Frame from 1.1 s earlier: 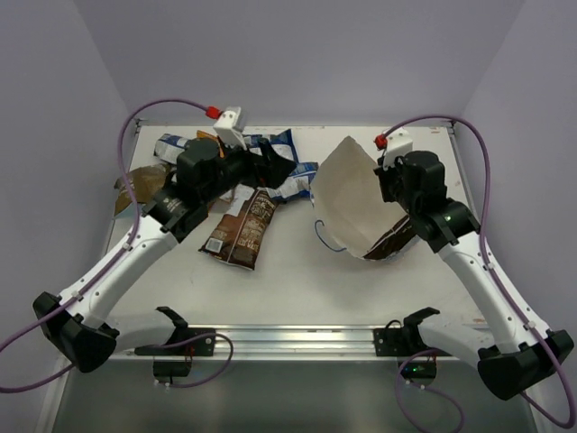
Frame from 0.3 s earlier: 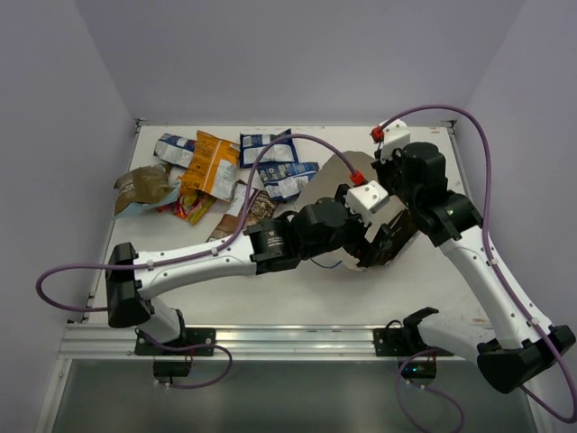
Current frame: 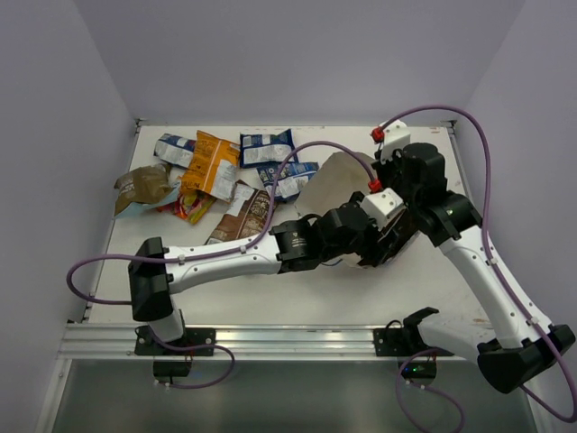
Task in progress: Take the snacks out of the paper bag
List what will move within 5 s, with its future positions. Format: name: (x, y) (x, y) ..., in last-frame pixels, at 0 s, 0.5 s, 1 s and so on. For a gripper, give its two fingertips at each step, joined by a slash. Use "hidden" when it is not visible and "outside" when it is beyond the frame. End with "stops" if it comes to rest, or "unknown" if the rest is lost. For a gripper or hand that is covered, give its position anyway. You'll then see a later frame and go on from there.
blue checkered paper bag: (361, 211) (364, 206) (371, 213) (371, 212) (384, 211) (401, 203) (400, 201) (401, 187) (401, 165) (398, 144) (397, 137)
brown Kettle chips bag: (398, 235) (395, 230) (362, 206) (309, 100) (297, 131) (329, 229) (312, 239) (300, 239) stops
robot's left gripper: (371, 222)/(393, 245) (378, 233)/(378, 233) (349, 199)/(349, 199) (290, 85)/(290, 85) (286, 114)/(286, 114) (330, 217)/(330, 217) (278, 204)/(302, 218) (227, 138)/(267, 144) (179, 158)/(221, 159) (174, 161)/(216, 161) (174, 161)/(216, 161)
robot's right gripper: (379, 169)/(379, 169) (385, 169)/(385, 169) (389, 173)/(389, 173) (393, 179)/(393, 179) (415, 182)/(415, 182) (432, 183)/(433, 183) (431, 184)/(432, 184) (435, 154)/(436, 154) (439, 137)/(439, 137) (433, 110)/(437, 113) (421, 112)/(448, 129)

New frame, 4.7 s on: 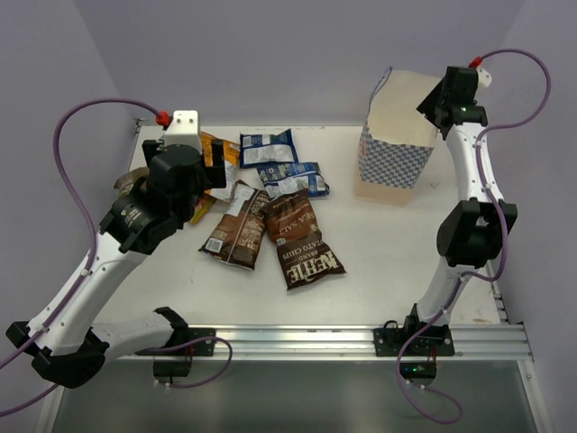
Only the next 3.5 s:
robot's left gripper: (174, 161)/(215, 161) (173, 161)/(215, 161) (173, 161)/(215, 161) (142, 161)/(188, 158) (94, 185)/(141, 177) (92, 190)/(139, 182) (89, 194)/(137, 186) (87, 197)/(135, 189)
robot's right gripper: (425, 109)/(440, 120) (424, 116)/(453, 131) (426, 129)/(459, 143) (481, 180)/(534, 186) (474, 216)/(526, 213) stops

